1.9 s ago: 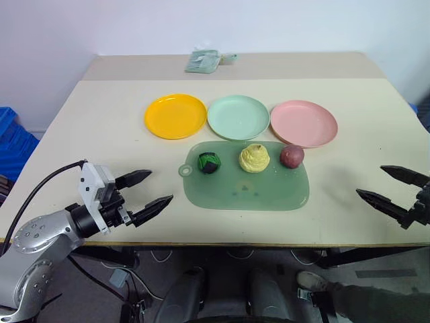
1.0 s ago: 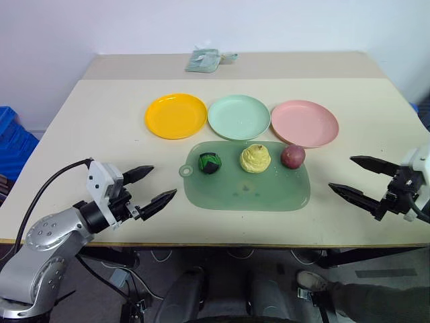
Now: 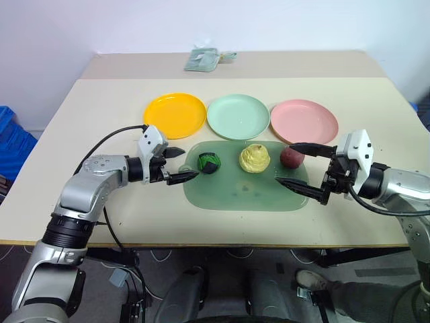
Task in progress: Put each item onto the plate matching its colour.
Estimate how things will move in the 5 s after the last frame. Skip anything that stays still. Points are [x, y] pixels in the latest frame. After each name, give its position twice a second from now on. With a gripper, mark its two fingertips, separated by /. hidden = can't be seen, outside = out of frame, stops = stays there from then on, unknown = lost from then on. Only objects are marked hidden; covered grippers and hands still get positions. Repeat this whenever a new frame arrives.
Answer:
green and black round vegetable: [210, 163] [210, 163] [219, 135] [228, 106] [227, 110] [220, 108] [224, 121] stops
left gripper: [185, 151]/[200, 173] [204, 149]/[215, 172] [214, 125]/[226, 142] [225, 100]/[237, 112] [222, 104]/[236, 115] [216, 102]/[229, 112] [212, 102]/[239, 108] [202, 122]/[223, 136] [192, 142]/[208, 165] [187, 156]/[199, 184] [231, 143]/[242, 170]
right gripper: [289, 145]/[275, 178] [285, 143]/[269, 175] [288, 126]/[266, 148] [290, 109]/[263, 121] [286, 110]/[261, 119] [288, 114]/[262, 123] [288, 114]/[262, 122] [290, 118]/[264, 129] [292, 122]/[265, 136] [293, 129]/[267, 146] [315, 158]/[287, 177]

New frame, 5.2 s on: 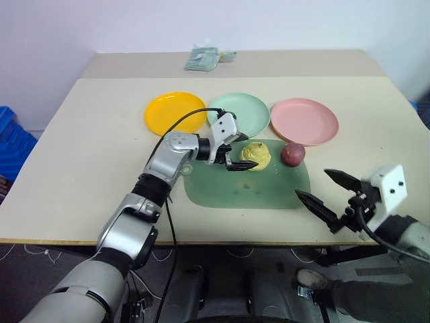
yellow pear: [255, 158] [258, 154] [213, 128] [159, 100] [160, 106] [161, 110] [157, 111] [155, 111] [151, 112] stops
reddish purple round fruit: [292, 156] [292, 156] [295, 156] [298, 156] [298, 156] [298, 156] [294, 155] [298, 149] [303, 123] [295, 114] [285, 118]
left gripper: [249, 137]/[259, 164] [251, 142]/[261, 164] [205, 122]/[219, 136] [149, 101]/[169, 106] [142, 98]/[174, 100] [171, 121]/[195, 137] [175, 155]/[191, 182] [174, 158]/[190, 185] [169, 159]/[188, 185] [160, 160]/[182, 185] [149, 166]/[172, 190]
right gripper: [324, 170]/[295, 190] [331, 178]/[300, 199] [320, 167]/[290, 189] [305, 155]/[278, 179] [303, 153]/[276, 177] [298, 148]/[273, 170] [301, 141]/[275, 156] [304, 138]/[278, 148] [306, 113]/[285, 122] [304, 97]/[283, 106] [317, 120]/[294, 133]

